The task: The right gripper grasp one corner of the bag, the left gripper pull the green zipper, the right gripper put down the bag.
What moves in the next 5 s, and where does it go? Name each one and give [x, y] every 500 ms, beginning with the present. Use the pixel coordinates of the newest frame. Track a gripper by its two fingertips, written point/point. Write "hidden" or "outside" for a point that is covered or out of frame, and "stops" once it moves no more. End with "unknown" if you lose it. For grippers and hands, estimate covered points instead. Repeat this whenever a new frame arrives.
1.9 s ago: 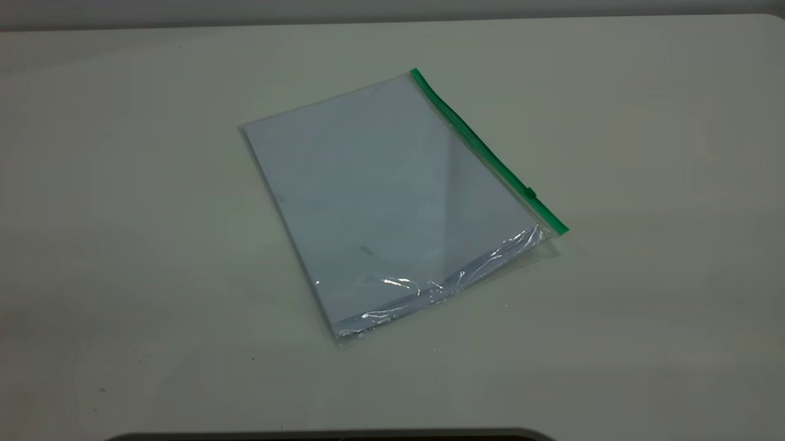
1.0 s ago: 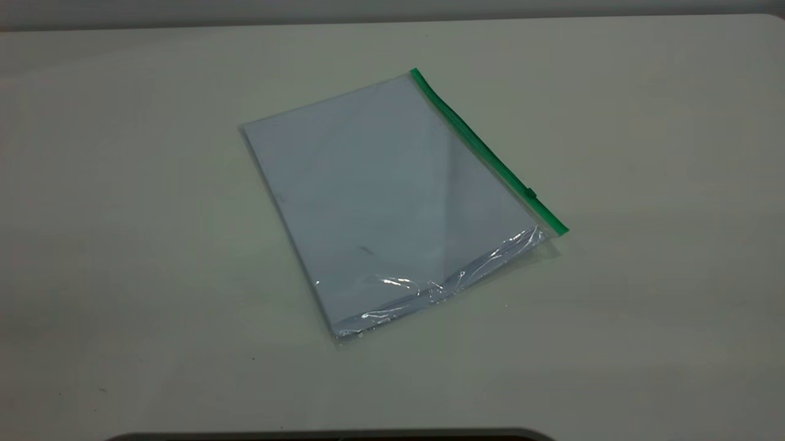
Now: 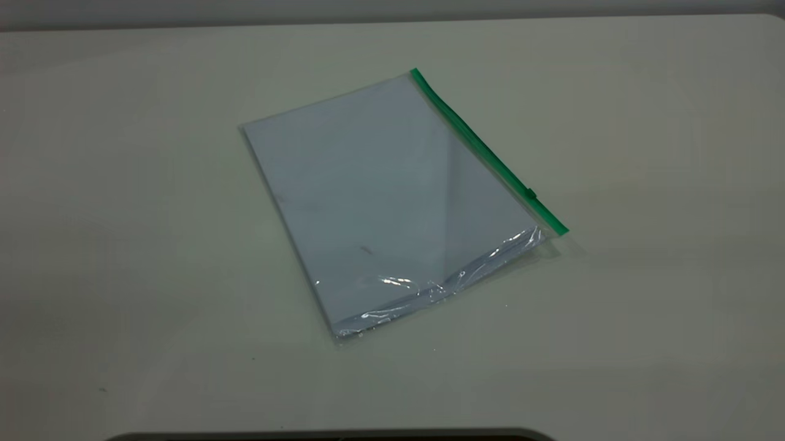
clear bag with green zipper: [392, 202] [392, 202] [392, 202] [392, 202] [392, 202] [392, 201] [396, 205] [400, 205] [395, 179] [389, 153] [381, 155]
green zipper slider: [530, 192] [530, 192] [530, 192] [530, 192] [530, 192] [529, 189] [528, 182] [520, 153] [479, 79] [438, 5] [432, 6]
robot's right gripper: outside outside [638, 136]/[677, 161] [572, 232]/[604, 252] [534, 223]/[558, 244] [498, 229]/[521, 247] [495, 225]/[500, 228] [525, 164]/[526, 166] [449, 93]/[450, 94] [461, 48]/[462, 48] [437, 51]/[438, 51]

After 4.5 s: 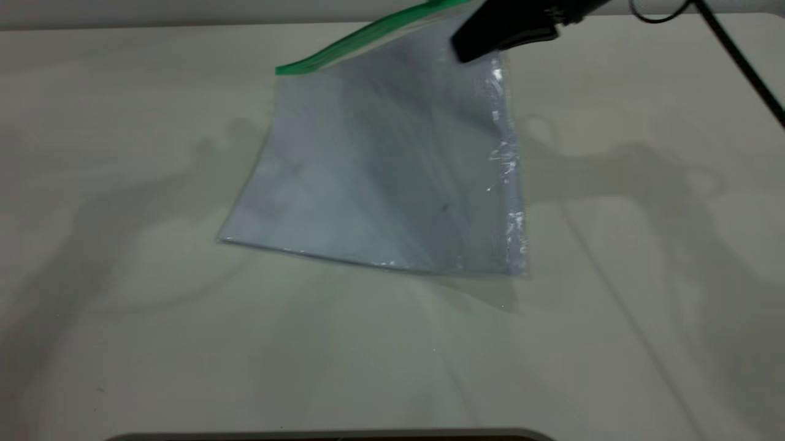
clear bag with green zipper: [389, 152] [381, 155] [374, 159] [370, 159] [374, 156] [393, 144] [413, 132] [420, 127] [420, 120] stops
green zipper slider: [437, 2] [432, 6] [426, 10] [424, 10] [421, 8] [400, 6] [378, 4] [358, 14] [326, 43] [284, 78] [256, 107]
robot's left gripper: outside outside [417, 4]/[426, 12] [426, 10]/[432, 15] [430, 10]/[432, 11] outside [387, 7]/[388, 9] [363, 18]/[364, 19] [323, 39]/[324, 41] [279, 85]/[280, 86] [255, 115]/[256, 117]
robot's right gripper: [458, 48]/[459, 49] [437, 51]/[438, 51] [437, 51]/[438, 51] [437, 51]/[438, 52] [440, 40]/[441, 40] [462, 3]/[464, 4] outside outside outside stops

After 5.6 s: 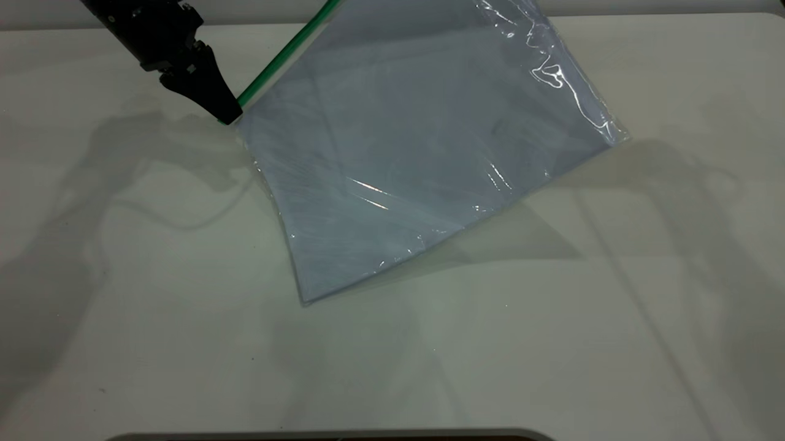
clear bag with green zipper: [416, 113] [411, 129] [383, 196] [380, 218] stops
green zipper slider: [231, 116] [233, 119] [228, 159] stops
robot's left gripper: [227, 119]/[229, 121] [226, 63]/[235, 68] outside outside stops
robot's right gripper: outside outside [449, 65]/[455, 65] outside outside stops

